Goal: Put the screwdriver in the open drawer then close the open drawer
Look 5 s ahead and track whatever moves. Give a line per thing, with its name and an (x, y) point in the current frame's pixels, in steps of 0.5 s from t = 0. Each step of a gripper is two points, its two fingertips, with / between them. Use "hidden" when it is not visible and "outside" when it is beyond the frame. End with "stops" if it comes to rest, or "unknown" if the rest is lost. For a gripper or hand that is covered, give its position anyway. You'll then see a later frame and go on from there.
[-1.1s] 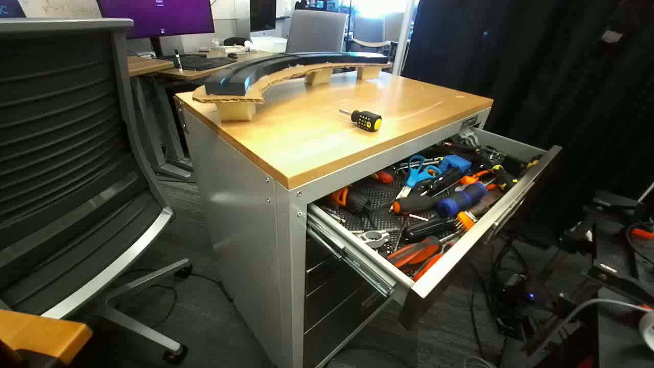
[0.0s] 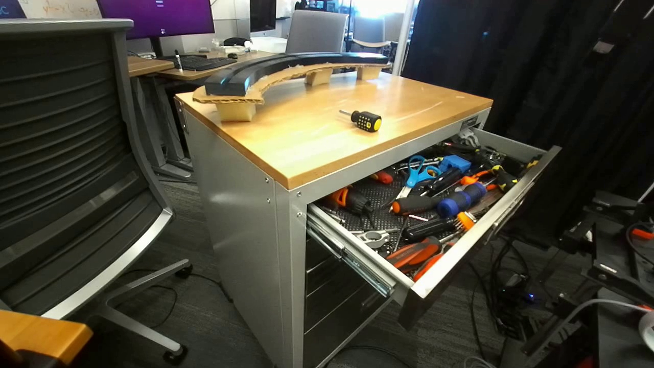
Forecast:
stubby black and yellow screwdriver: (364, 120) (364, 120) (364, 120) (364, 120) (360, 119) (354, 119) (360, 124) (394, 159) (421, 209) (424, 231) (436, 243)
metal tool drawer with black front: (434, 208) (434, 208) (434, 208) (434, 208) (434, 208) (434, 208) (434, 208) (435, 208) (436, 209) (437, 209) (450, 217)
gripper: (598, 51)/(584, 69) (508, 94)/(494, 113) (431, 97)/(407, 115) (404, 105)/(374, 121) (382, 117)/(357, 128) (358, 117)/(345, 122) (364, 122)/(353, 129) (414, 168)/(409, 178) (436, 205)/(437, 221) (473, 203)/(481, 242) (521, 227)/(523, 253)

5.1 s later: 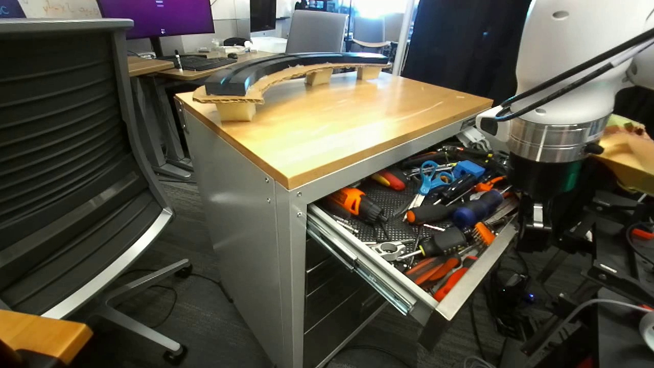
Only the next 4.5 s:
stubby black and yellow screwdriver: (437, 244) (428, 236) (416, 226) (401, 218) (376, 201) hidden hidden hidden hidden hidden
metal tool drawer with black front: (452, 218) (441, 211) (430, 205) (417, 197) (395, 185) (371, 171) (360, 165) stops
gripper: (521, 229)/(523, 252) (510, 239)/(510, 241) (492, 226)/(492, 229) (473, 236)/(472, 239) (433, 227)/(432, 230) (398, 211)/(397, 213) (382, 207)/(381, 209) (414, 198)/(412, 202) (474, 171)/(472, 178) (495, 84)/(484, 109)

